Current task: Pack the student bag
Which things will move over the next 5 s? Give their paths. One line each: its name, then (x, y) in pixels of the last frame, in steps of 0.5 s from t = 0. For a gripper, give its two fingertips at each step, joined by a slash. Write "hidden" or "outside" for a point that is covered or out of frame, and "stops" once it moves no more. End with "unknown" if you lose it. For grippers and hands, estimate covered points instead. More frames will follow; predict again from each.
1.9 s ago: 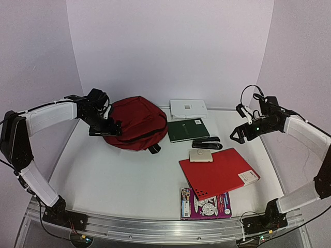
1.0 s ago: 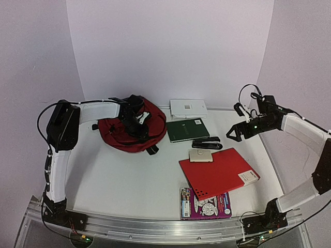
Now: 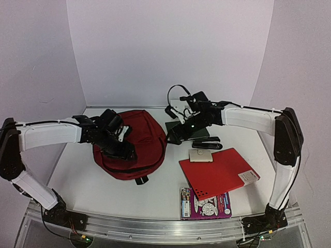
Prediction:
robot's left gripper: (124, 156)/(136, 158) (98, 146)/(108, 143) (98, 147)/(105, 145) (102, 148)/(105, 148) (103, 147)/(103, 147) (110, 153)/(111, 153) (105, 152)/(115, 149) (101, 140)/(109, 137) (103, 160)/(107, 158) (108, 163)/(112, 160) (96, 152)/(103, 147)
robot's right gripper: (165, 141)/(177, 132) (143, 161)/(152, 149) (142, 171)/(151, 160) (142, 171)/(151, 160) (141, 169)/(151, 158) (141, 165)/(150, 155) (149, 152)/(158, 141) (138, 156)/(147, 145) (143, 167)/(149, 159) (131, 161)/(138, 151) (119, 161)/(127, 155)

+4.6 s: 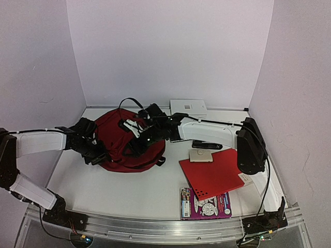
robot's left gripper: (104, 161)/(110, 157) (98, 155)/(105, 150) (105, 159)/(112, 154) (106, 159)/(113, 154) (106, 159)/(113, 154) (106, 159)/(113, 154) (106, 159)/(113, 154) (107, 159)/(113, 154) (107, 159)/(113, 154) (106, 159)/(111, 155) (100, 159)/(106, 153)
robot's right gripper: (124, 154)/(131, 146) (120, 164)/(128, 158) (122, 168)/(132, 160) (125, 165)/(136, 155) (118, 153)/(129, 144) (121, 159)/(130, 155) (120, 160)/(126, 159) (118, 160)/(123, 159) (122, 160)/(122, 160) (130, 158)/(130, 158) (145, 161)/(145, 161)

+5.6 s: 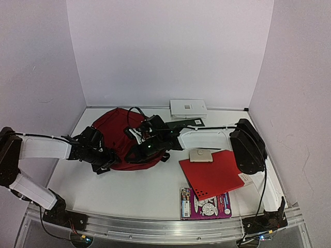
red backpack: (127, 141) (126, 142) (122, 141) (123, 142) (128, 145) (127, 145) (125, 144) (122, 143) (122, 141) (122, 146) (121, 146)
robot's left gripper: (109, 169)/(120, 161) (114, 166)/(119, 162) (102, 160)/(103, 159) (98, 156)/(99, 155) (97, 153)/(107, 144) (101, 178)/(112, 167) (109, 171)/(109, 171) (98, 164)/(98, 163) (95, 160)/(104, 150) (102, 171)/(111, 163) (95, 162)/(95, 162)
robot's right gripper: (126, 160)/(126, 160) (124, 162)/(124, 162) (154, 155)/(154, 155) (150, 160)/(150, 160) (131, 166)/(131, 166) (128, 160)/(128, 160) (128, 159)/(128, 159) (151, 157)/(151, 157) (152, 156)/(152, 156) (132, 164)/(132, 164) (154, 152)/(154, 152)

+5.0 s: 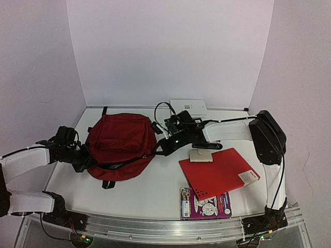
robot's left gripper: (95, 162)/(95, 162) (90, 155)/(101, 145) (107, 151)/(120, 148) (126, 165)/(136, 168) (132, 164)/(133, 164) (129, 164)/(129, 164) (130, 163)/(131, 163) (149, 147)/(150, 147) (135, 147)/(146, 147) (115, 158)/(126, 164) (108, 163)/(117, 170)
robot's right gripper: (154, 152)/(154, 152) (154, 154)/(154, 154) (143, 157)/(143, 157) (144, 152)/(144, 152) (151, 145)/(151, 145) (157, 142)/(157, 142) (155, 136)/(156, 136) (163, 126)/(175, 124) (166, 139)/(178, 136) (154, 159)/(165, 156) (155, 148)/(162, 147)

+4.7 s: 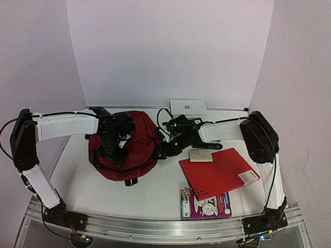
red backpack: (125, 146) (125, 145) (125, 144) (125, 144) (128, 150) (130, 155) (131, 156) (128, 157) stops
robot's left gripper: (111, 160)/(122, 166) (108, 164)/(116, 171) (117, 170)/(117, 170) (127, 161)/(135, 168) (131, 170)/(131, 170) (147, 152)/(147, 152) (117, 137)/(117, 137) (101, 149)/(110, 148) (109, 129)/(126, 128) (113, 157)/(126, 158) (103, 161)/(114, 160)
robot's right gripper: (153, 157)/(162, 155) (157, 145)/(164, 144) (156, 146)/(164, 144) (156, 146)/(164, 144) (156, 146)/(164, 144) (154, 143)/(163, 141) (156, 133)/(168, 131) (155, 160)/(163, 155) (155, 157)/(164, 153) (155, 157)/(164, 153) (157, 153)/(166, 148)

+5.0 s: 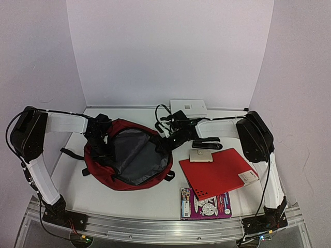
red backpack: (128, 156) (126, 151) (126, 150) (126, 151) (130, 152) (134, 154) (121, 148) (113, 146) stops
robot's left gripper: (103, 162)/(114, 161) (102, 151)/(115, 147) (103, 131)/(121, 127) (149, 159)/(166, 159) (175, 164)/(188, 161) (164, 163)/(179, 159) (129, 147)/(141, 139) (152, 141)/(171, 138) (170, 177)/(187, 172) (190, 178)/(199, 170) (197, 175)/(200, 172)
robot's right gripper: (157, 151)/(166, 146) (163, 133)/(176, 128) (190, 101)/(204, 99) (200, 87)/(211, 96) (219, 103)/(231, 107) (234, 131)/(248, 127) (242, 134)/(255, 130) (251, 142)/(264, 138) (257, 152)/(269, 149) (253, 164)/(262, 162) (246, 171)/(253, 168)

